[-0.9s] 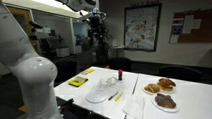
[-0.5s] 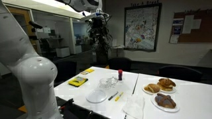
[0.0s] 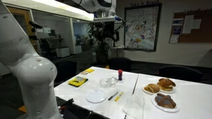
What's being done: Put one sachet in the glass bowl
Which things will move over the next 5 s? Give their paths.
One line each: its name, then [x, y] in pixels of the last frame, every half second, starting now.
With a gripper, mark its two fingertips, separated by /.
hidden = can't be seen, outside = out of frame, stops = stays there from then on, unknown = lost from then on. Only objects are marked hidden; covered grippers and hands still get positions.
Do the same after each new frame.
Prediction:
gripper: [114, 47]/[103, 47] [122, 56]/[109, 54] [127, 63]/[117, 61] [128, 62]/[117, 61] [130, 64]/[121, 64] [124, 72]/[115, 70] [122, 79]/[114, 75] [121, 80]/[113, 76] [122, 83]/[114, 80] [123, 83]/[114, 80] [120, 82]/[112, 80]

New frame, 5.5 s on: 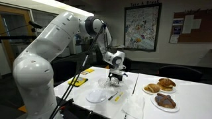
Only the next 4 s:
gripper: [118, 83]/[111, 81] [118, 84]/[112, 83] [116, 85]/[114, 84] [115, 84]/[114, 84] [114, 77]/[113, 77] [112, 72]/[111, 72] [105, 70]/[104, 70] [103, 79]/[102, 79] [107, 81]/[103, 81]

